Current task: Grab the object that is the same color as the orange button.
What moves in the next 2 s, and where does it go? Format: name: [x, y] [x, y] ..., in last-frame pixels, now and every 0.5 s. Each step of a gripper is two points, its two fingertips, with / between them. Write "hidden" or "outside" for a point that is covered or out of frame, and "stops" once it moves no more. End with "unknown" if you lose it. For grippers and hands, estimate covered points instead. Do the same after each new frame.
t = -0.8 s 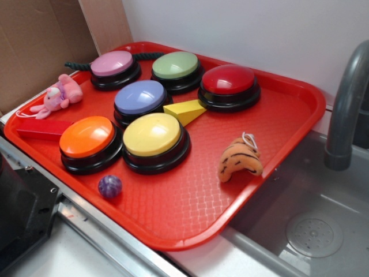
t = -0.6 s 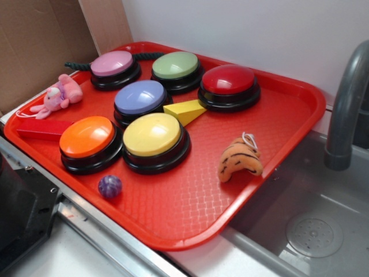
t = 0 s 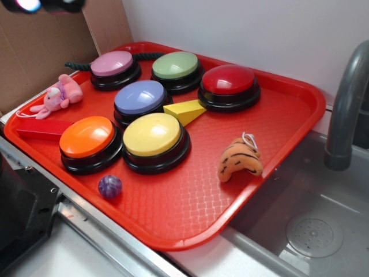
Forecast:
orange striped plush toy: [240, 160] [242, 160] [254, 162] [257, 161] [239, 143]
robot's right gripper: [37, 8]/[71, 5] [140, 81]/[193, 68] [224, 161]/[279, 146] [251, 176]/[299, 165] [235, 159]/[278, 153]

